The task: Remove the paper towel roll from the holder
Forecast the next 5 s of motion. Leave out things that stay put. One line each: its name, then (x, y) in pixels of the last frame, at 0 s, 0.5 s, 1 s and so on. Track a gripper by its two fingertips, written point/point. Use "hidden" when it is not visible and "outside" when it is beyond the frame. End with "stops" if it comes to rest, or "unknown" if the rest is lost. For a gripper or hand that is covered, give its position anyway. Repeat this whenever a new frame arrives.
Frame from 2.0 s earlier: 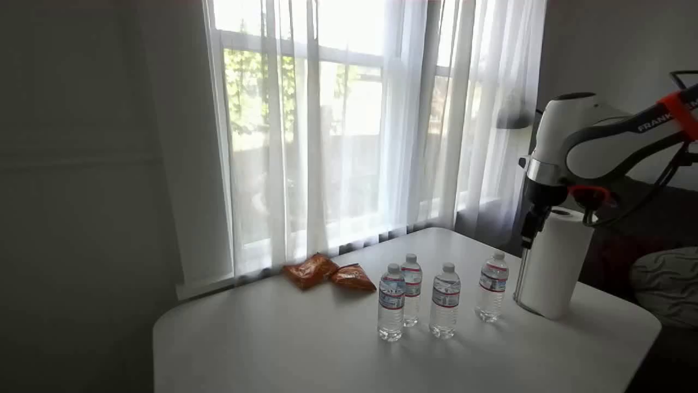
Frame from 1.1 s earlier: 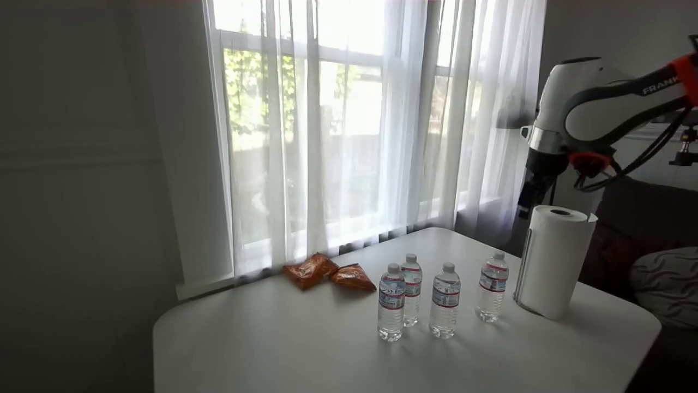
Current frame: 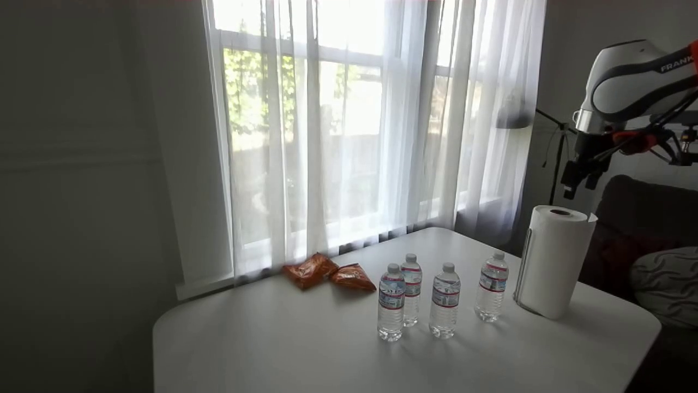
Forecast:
white paper towel roll: (554, 263) (554, 263) (554, 263) (554, 263) (554, 263) (554, 262) (554, 261) (548, 255) (546, 242) (547, 225) (550, 206)
gripper: (590, 188)/(570, 198) (596, 201)/(574, 210) (591, 206)/(568, 213) (590, 206)/(566, 212) (588, 209)/(564, 213) (584, 211)/(562, 214) (574, 215)/(564, 216) (565, 209)/(562, 209) (562, 193)/(559, 193) (567, 177)/(564, 177) (575, 153)/(572, 154)

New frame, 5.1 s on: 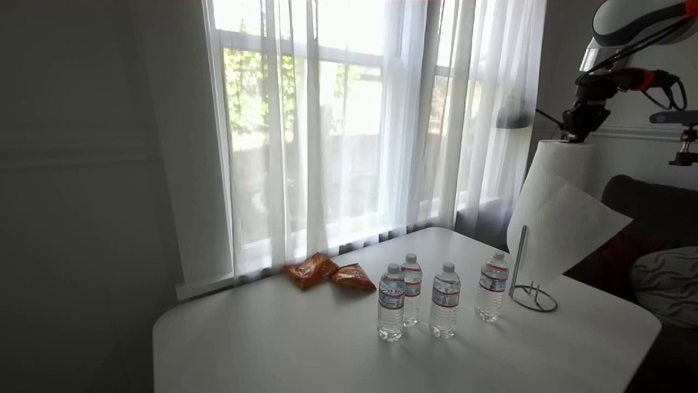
white paper towel roll: (551, 201) (558, 180) (561, 165) (556, 153) (540, 145) (527, 158) (514, 174) (501, 190) (502, 212) (505, 225) (501, 231)
gripper: (577, 148)/(573, 149) (583, 127)/(579, 127) (588, 109)/(584, 109) (585, 98)/(581, 98) (567, 91)/(564, 91) (536, 120)/(532, 120) (532, 126)/(529, 126) (523, 146)/(520, 146) (519, 169)/(516, 169) (524, 182)/(521, 182) (520, 194)/(517, 195)

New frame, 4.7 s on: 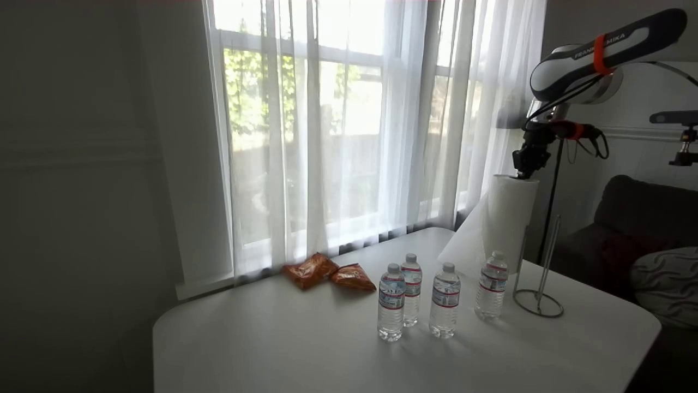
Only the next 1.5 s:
white paper towel roll: (505, 226) (500, 233) (498, 238) (498, 239)
gripper: (524, 184)/(521, 184) (517, 197)/(515, 197) (516, 200)/(513, 201) (523, 189)/(510, 191)

